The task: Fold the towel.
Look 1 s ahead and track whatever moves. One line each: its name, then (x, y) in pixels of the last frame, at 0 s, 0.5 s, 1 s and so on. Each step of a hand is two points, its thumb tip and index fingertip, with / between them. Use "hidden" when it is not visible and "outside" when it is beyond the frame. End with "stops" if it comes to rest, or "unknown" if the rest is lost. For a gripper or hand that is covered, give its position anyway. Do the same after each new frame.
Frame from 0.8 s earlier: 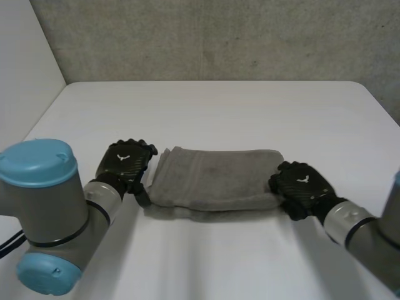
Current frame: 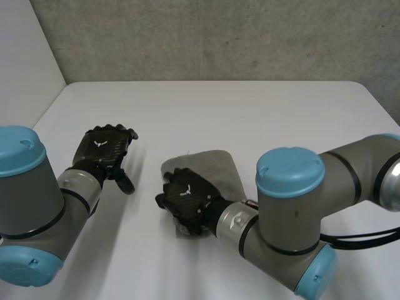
left black robot hand: (131, 191)/(136, 138) (174, 165)/(180, 110) (188, 216)/(193, 169)
right black robot hand: (181, 226)/(160, 204) (251, 191)/(226, 132) (234, 218)/(220, 171)

